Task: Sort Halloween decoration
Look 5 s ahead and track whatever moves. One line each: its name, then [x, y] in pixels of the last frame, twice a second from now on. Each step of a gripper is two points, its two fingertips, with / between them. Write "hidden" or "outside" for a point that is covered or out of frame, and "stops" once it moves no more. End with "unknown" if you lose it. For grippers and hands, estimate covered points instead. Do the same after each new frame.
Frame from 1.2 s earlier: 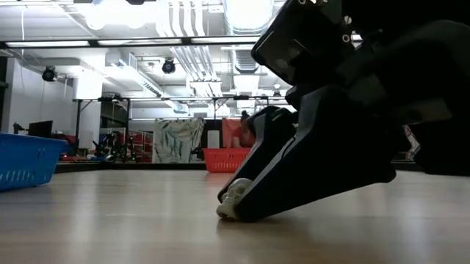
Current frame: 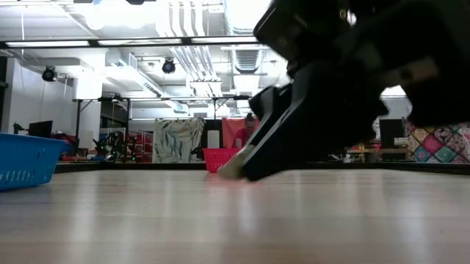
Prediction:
small white toy skull: [238, 164] [343, 81] hidden hidden hidden hidden hidden hidden hidden hidden hidden
robot's left gripper: outside outside outside outside outside outside [158, 5]/[156, 2] [128, 14]/[125, 11] [117, 32]/[114, 30] [110, 41]/[107, 38] [111, 46]/[108, 43]
robot's right gripper: [242, 174]/[235, 173] [344, 87]/[335, 94] outside outside outside [341, 56]/[331, 59] [304, 68]/[297, 72] [340, 47]/[333, 53] [352, 22]/[347, 27] [374, 29]/[369, 34] [376, 47]/[371, 51]

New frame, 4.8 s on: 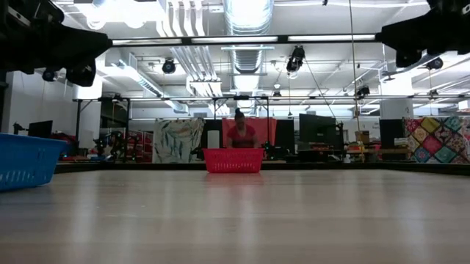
robot's left gripper: [110, 43]/[108, 40] [110, 60]/[107, 58] [113, 78]/[110, 75] [117, 68]/[114, 65] [109, 26]/[106, 23] [119, 61]/[118, 58] [121, 68]/[120, 67] [122, 75]/[121, 73] stops
robot's right gripper: [375, 42]/[370, 46] [374, 69]/[370, 72] [372, 73]/[368, 75] stops

